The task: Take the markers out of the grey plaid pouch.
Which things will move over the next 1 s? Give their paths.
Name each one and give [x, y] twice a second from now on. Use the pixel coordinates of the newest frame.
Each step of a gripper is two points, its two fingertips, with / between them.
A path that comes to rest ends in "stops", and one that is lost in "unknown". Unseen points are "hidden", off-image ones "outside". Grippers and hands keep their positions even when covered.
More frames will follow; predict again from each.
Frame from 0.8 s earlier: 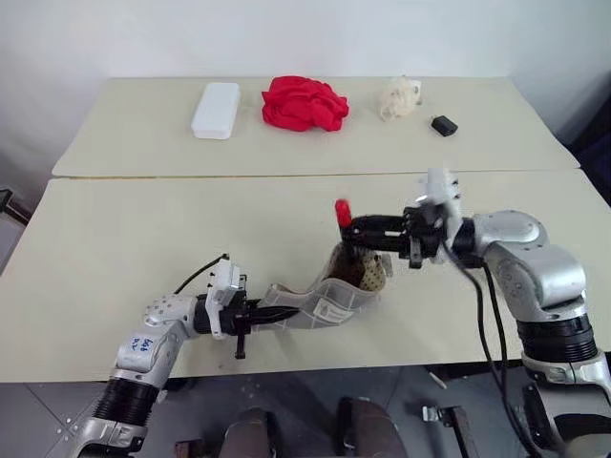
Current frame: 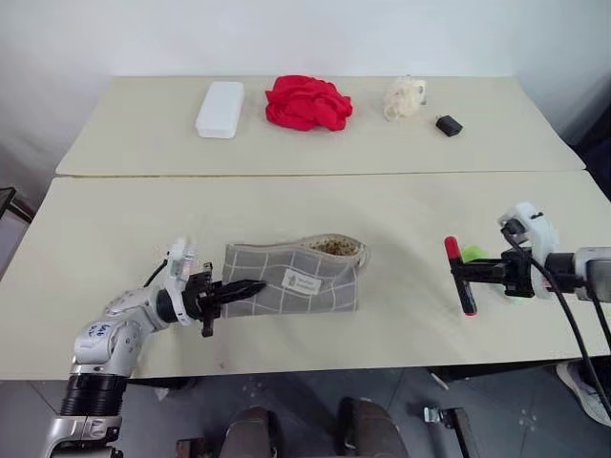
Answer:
grey plaid pouch: [294, 277] [242, 253] [232, 246]
black marker with red cap: [460, 276] [474, 279] [474, 279]
left gripper: [265, 281]/[265, 284] [205, 257]/[211, 265] [136, 252]/[169, 277]
right gripper: [452, 266]/[450, 272] [447, 229]/[425, 258] [407, 225]/[390, 269]

